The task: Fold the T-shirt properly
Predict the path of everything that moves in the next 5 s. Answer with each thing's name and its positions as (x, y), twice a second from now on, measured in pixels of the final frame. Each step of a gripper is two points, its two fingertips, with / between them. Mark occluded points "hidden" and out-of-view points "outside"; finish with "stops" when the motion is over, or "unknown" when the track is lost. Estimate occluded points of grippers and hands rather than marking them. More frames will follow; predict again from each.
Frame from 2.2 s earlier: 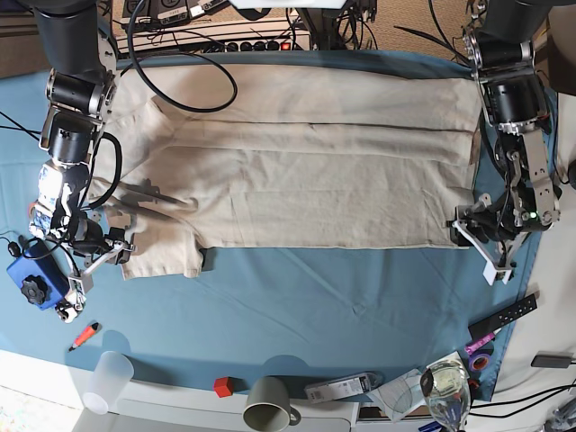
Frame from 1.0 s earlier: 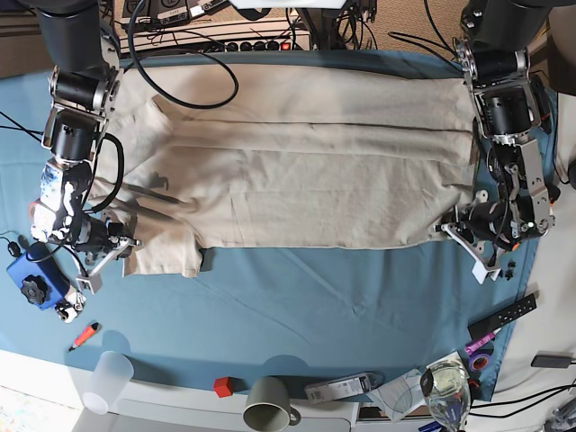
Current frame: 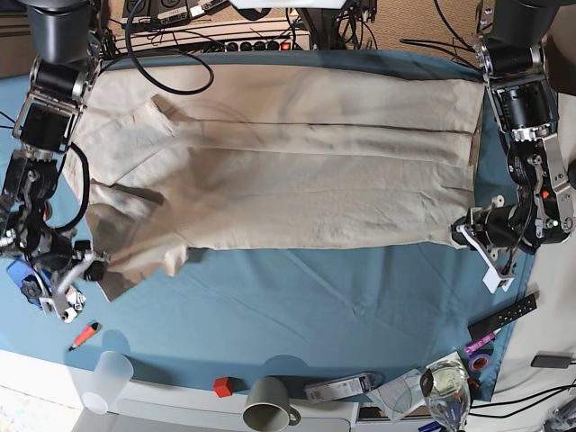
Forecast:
beige T-shirt: (270, 162) (266, 150) (262, 138) (260, 127) (261, 124) stops
robot's left gripper: (455, 241)/(453, 241) (465, 219)/(464, 219) (463, 199)/(462, 198) (461, 173)/(459, 173) (474, 166)/(473, 165) (471, 148)/(470, 147) (473, 147)/(465, 145) (480, 152)/(460, 147) (462, 142)/(445, 144) (440, 135)/(437, 135) (448, 159)/(444, 158)
robot's right gripper: (103, 267)/(102, 267) (95, 227)/(94, 227) (91, 203)/(90, 203) (85, 170)/(84, 171) (79, 138)/(78, 139) (88, 100)/(87, 100) (111, 86)/(109, 86) (120, 82)/(109, 86) (115, 88)/(104, 91) (114, 90)/(103, 93) (110, 101)/(99, 104)

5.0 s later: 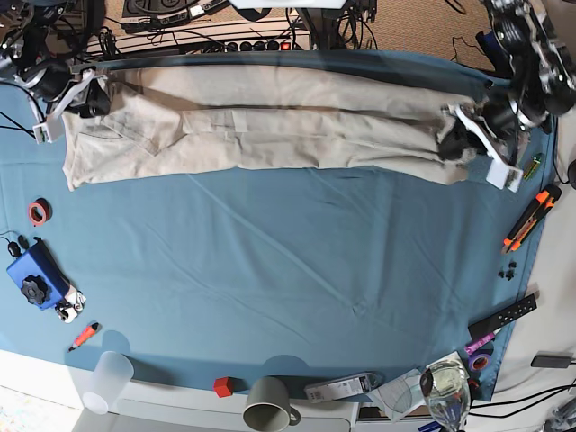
beige T-shirt: (261, 122) (226, 121) (202, 121) (194, 121) (194, 120) (193, 120) (192, 120) (192, 119) (190, 116) stops
robot's left gripper: (448, 159)/(444, 158) (338, 146)/(334, 144) (258, 153)/(253, 150) (226, 145)/(222, 142) (220, 147)/(216, 144) (217, 157)/(193, 138) (230, 131)/(230, 130) (253, 107)/(252, 107) (237, 88)/(237, 88) (220, 72)/(219, 72) (243, 133)/(243, 133)
robot's right gripper: (110, 101)/(99, 104) (105, 124)/(94, 127) (105, 125)/(94, 127) (105, 125)/(94, 127) (105, 126)/(93, 128) (104, 127)/(93, 129) (101, 136)/(90, 139) (101, 138)/(89, 141) stops

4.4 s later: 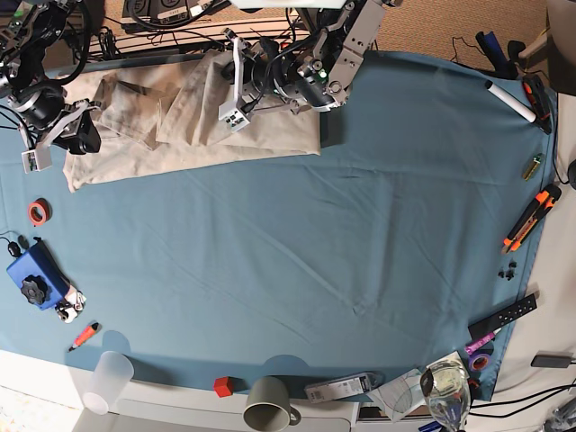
beige T-shirt: (189, 112) (189, 112) (189, 112) (189, 112) (189, 112) (189, 112) (190, 112) (177, 127) (153, 150) (155, 152) (169, 144)
robot's left gripper: (220, 71)/(220, 71) (231, 123)/(231, 122) (304, 159)/(303, 159) (353, 162)/(353, 161) (345, 161)/(345, 160) (339, 159)/(339, 159) (335, 159)/(334, 159) (333, 159)/(333, 159) (335, 159)/(335, 159) (378, 171)/(377, 171) (399, 154)/(398, 154)
robot's right gripper: (100, 140)/(89, 142) (100, 141)/(88, 144) (99, 141)/(88, 144) (98, 146)/(87, 149) (58, 146)/(34, 149) (57, 132)/(37, 131) (84, 121)/(71, 117) (105, 135)/(91, 133) (70, 193)/(67, 193) (75, 201)/(72, 201) (114, 186)/(111, 187)

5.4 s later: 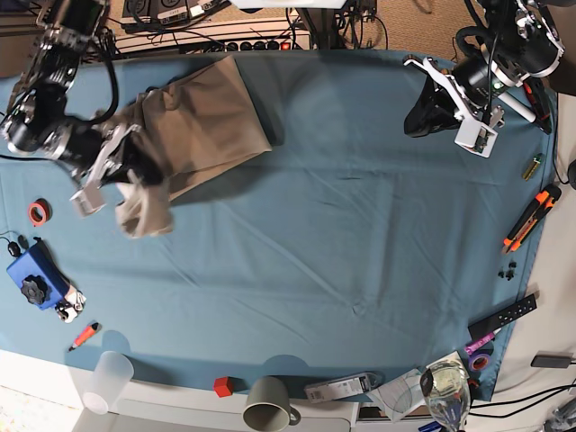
beige T-shirt: (184, 138) (198, 131) (197, 131) (194, 131) (192, 131) (190, 129) stops
robot's left gripper: (408, 134)/(407, 134) (408, 135)/(407, 134) (408, 135)/(407, 134) (408, 133)/(407, 133) (408, 133)/(407, 133) (410, 137)/(409, 137) (417, 137)/(416, 137) (446, 110)/(446, 110) (442, 34)/(441, 34) outside outside
robot's right gripper: (159, 170)/(157, 172) (193, 137)/(190, 140) (214, 128)/(205, 139) (180, 135)/(170, 144) (183, 126)/(174, 132) (191, 154)/(181, 161) (154, 174)/(142, 182) (101, 138)/(89, 142) (118, 41)/(117, 42) outside outside

